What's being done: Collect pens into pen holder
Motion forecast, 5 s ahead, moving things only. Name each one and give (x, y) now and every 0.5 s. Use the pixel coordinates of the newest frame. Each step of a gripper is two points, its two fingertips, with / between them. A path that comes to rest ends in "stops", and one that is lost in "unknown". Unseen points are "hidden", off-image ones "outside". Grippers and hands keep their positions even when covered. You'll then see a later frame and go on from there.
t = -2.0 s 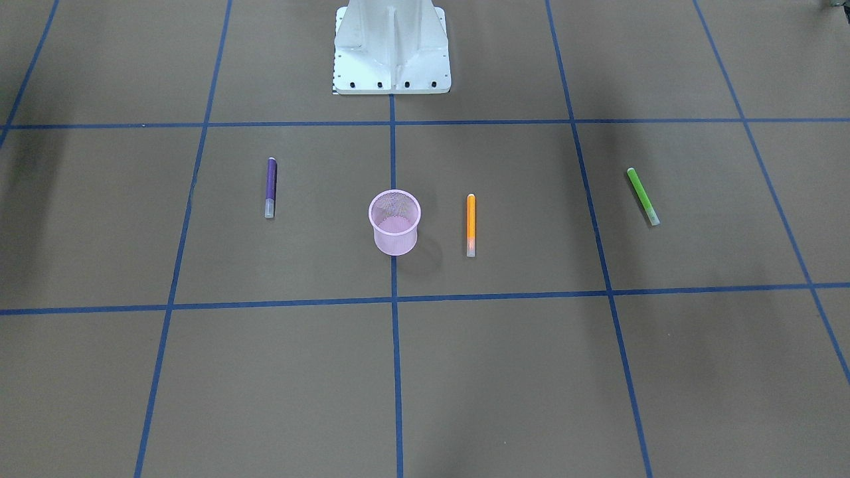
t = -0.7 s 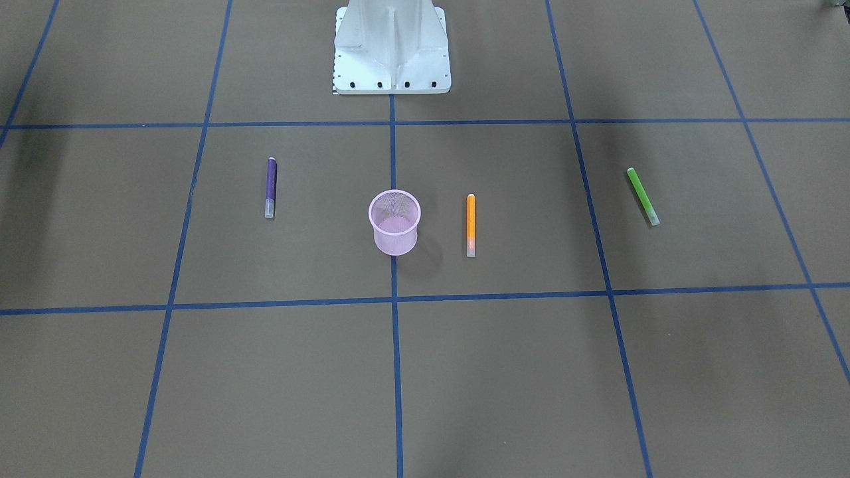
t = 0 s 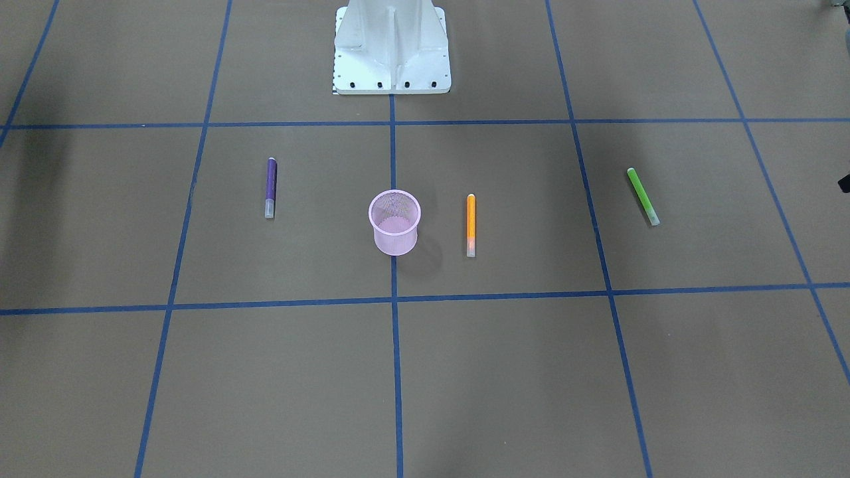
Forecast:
robot's left gripper: outside/(840, 189) (775, 209)/(732, 217) (706, 209)/(665, 218) (675, 204)/(634, 212) (671, 206)/(635, 212) (668, 207)/(638, 213) (666, 209)/(640, 214) (664, 208)/(638, 213) stops

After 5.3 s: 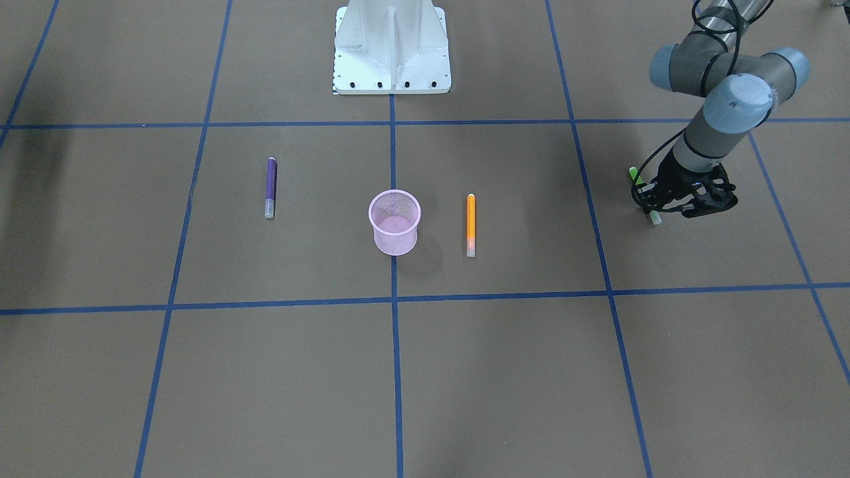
green pen: (644, 195) (642, 188) (619, 194) (584, 206) (549, 216) (513, 224) (476, 232) (467, 234) stops
robot's left gripper: (652, 210)/(645, 211) (646, 203)/(638, 204) (647, 208)/(639, 208) (603, 221)/(595, 222) (548, 242)/(538, 243) (493, 246)/(483, 247) (482, 250)/(472, 251) stops

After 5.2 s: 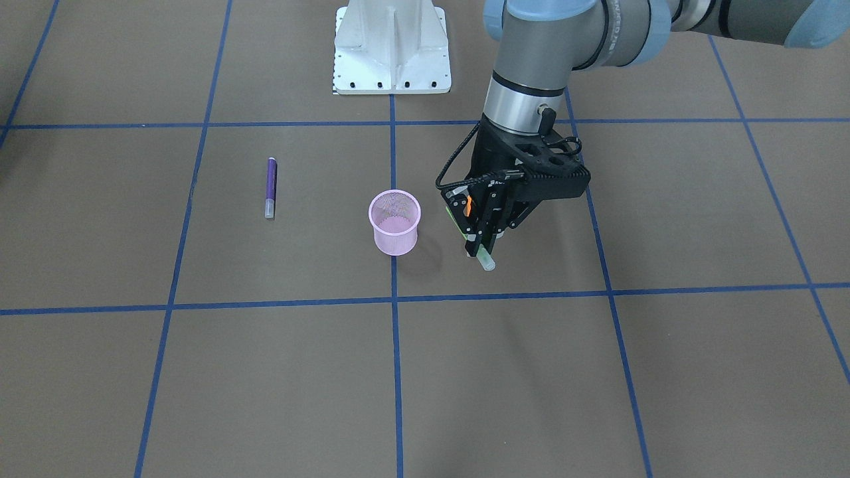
green pen: (469, 236) (468, 236) (466, 235) (455, 237) (434, 233) (414, 226) (408, 224) (403, 222) (399, 222) stops
robot's left gripper: (482, 253)/(472, 254) (482, 252)/(472, 253) (481, 252)/(470, 253) (474, 254)/(464, 255) (441, 247)/(430, 247) (423, 239)/(414, 239) (413, 243)/(403, 242) (411, 237)/(402, 237) (404, 229)/(395, 228) (409, 224)/(383, 222) (426, 220)/(373, 213)

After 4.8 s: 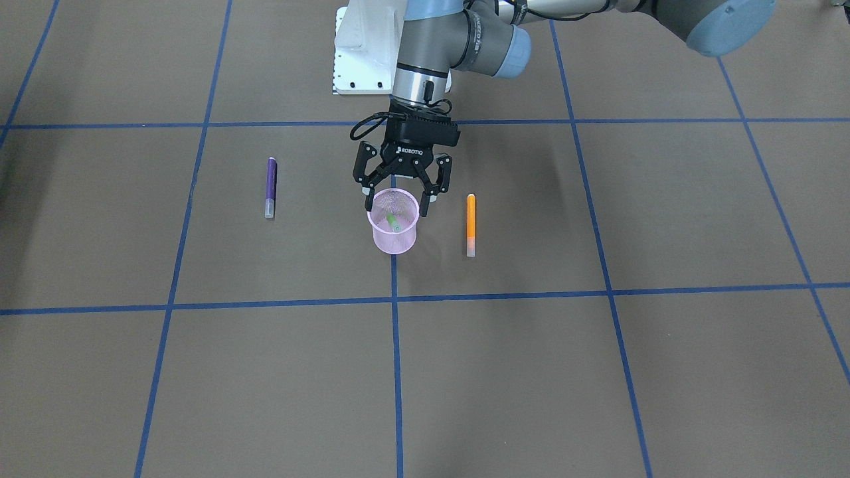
yellow pen: hidden hidden hidden hidden (0, 201) (0, 210) (0, 210) (0, 210) (0, 210) (0, 210) (10, 217)
robot's left gripper: (418, 218)/(371, 213) (450, 230)/(398, 223) (490, 230)/(441, 223) (504, 238)/(458, 235) (503, 245)/(461, 244) (495, 245)/(459, 244) (490, 244)/(458, 243) (486, 243)/(457, 242) (482, 242)/(458, 241) (473, 242)/(465, 242) (469, 239)/(461, 239)

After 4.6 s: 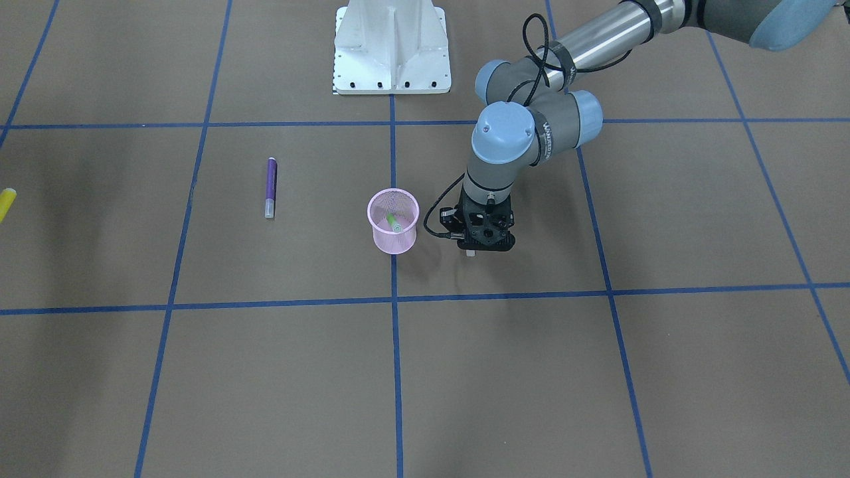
orange pen: (470, 224) (473, 225) (476, 227) (482, 231) (487, 234) (491, 235) (496, 237) stops
yellow pen: (0, 210) (13, 220) (55, 223) (148, 217) (232, 212) (282, 211) (332, 210) (373, 209) (376, 212) (379, 214) (383, 217)
robot's left gripper: (473, 242)/(464, 241) (471, 241)/(462, 240) (483, 246)/(474, 245) (485, 251)/(475, 250) (495, 256)/(484, 255) (502, 258)/(491, 257) (504, 258)/(493, 257) stops
robot's right gripper: outside outside (54, 241)/(45, 241) (135, 232)/(126, 232) (243, 227)/(233, 227) (320, 227)/(310, 227) (360, 219)/(350, 219) (373, 217)/(364, 217) (375, 220)/(366, 220) (380, 223)/(370, 223) (383, 223)/(371, 223)

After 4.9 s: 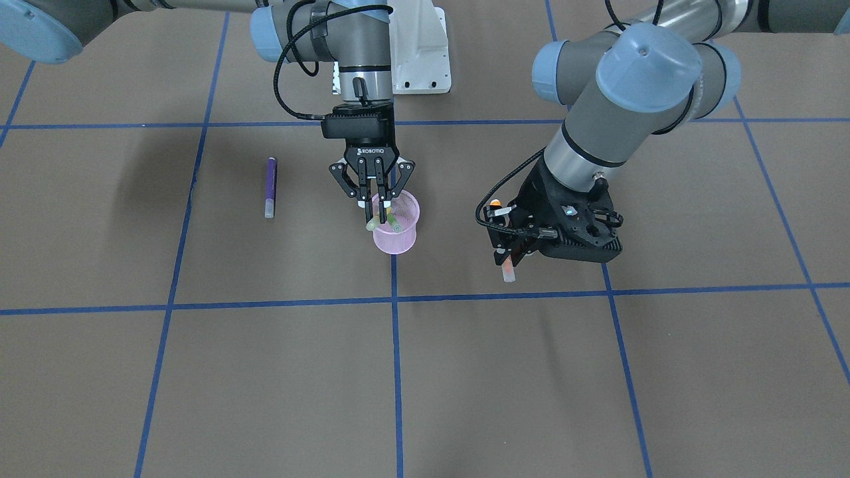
orange pen: (502, 240) (497, 240) (485, 238) (460, 236) (428, 233) (407, 233) (402, 237) stops
robot's left gripper: (509, 262)/(498, 261) (507, 262)/(497, 261) (494, 258)/(483, 257) (460, 255)/(449, 254) (430, 255)/(419, 254) (408, 247)/(397, 245) (402, 246)/(391, 244) (402, 261)/(392, 259) (397, 256)/(387, 254) (394, 252)/(384, 250) (402, 250)/(392, 248)
robot's right gripper: (382, 223)/(372, 223) (402, 216)/(360, 216) (388, 222)/(335, 223) (322, 231)/(268, 234) (281, 227)/(227, 229) (283, 224)/(231, 225) (291, 219)/(240, 220) stops

